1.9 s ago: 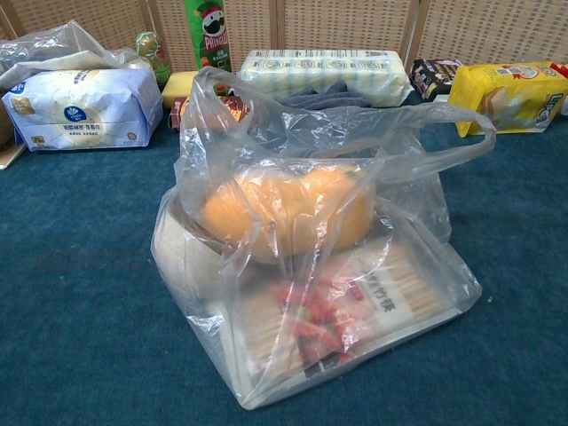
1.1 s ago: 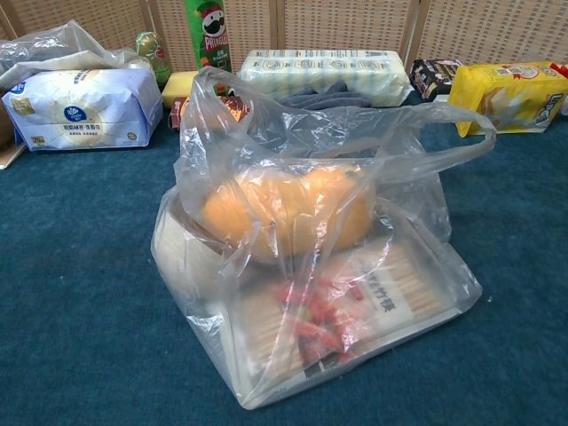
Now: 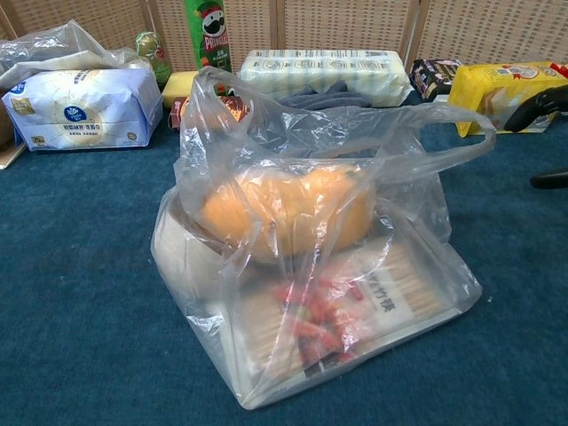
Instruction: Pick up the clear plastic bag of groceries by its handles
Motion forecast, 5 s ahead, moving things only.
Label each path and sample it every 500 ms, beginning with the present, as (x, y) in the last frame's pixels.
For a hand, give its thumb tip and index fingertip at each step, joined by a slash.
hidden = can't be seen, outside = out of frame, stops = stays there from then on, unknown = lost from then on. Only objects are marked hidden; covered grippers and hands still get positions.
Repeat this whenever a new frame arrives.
clear plastic bag of groceries: (311, 238) (311, 236) (310, 234) (309, 233) (310, 229) (315, 221) (316, 218) (320, 208) (320, 199) (320, 197) (321, 194)
right robot hand: (532, 182)/(507, 128) (466, 191)/(442, 149) (418, 130)/(396, 121) (415, 57)/(380, 90) (420, 0)/(376, 46) (430, 0)/(396, 0) (426, 0)/(394, 0) outside outside outside outside
left robot hand: outside outside outside outside outside outside outside outside (0, 51)/(55, 43) (108, 94)/(124, 0) (165, 89)/(177, 0)

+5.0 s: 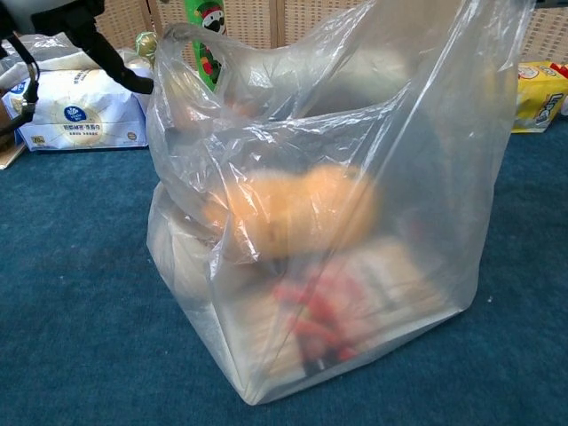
left robot hand: (165, 89)/(177, 0) (219, 46)/(199, 26) outside outside outside outside outside outside outside outside outside

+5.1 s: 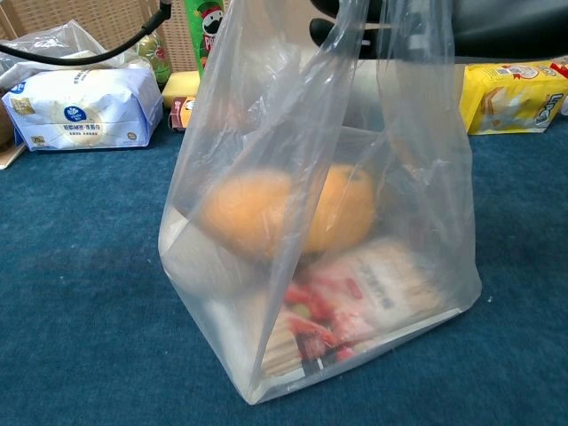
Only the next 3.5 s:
clear plastic bag of groceries: (321, 193) (321, 191) (319, 190) (320, 192) (327, 190) (345, 176) (390, 128) (453, 71)

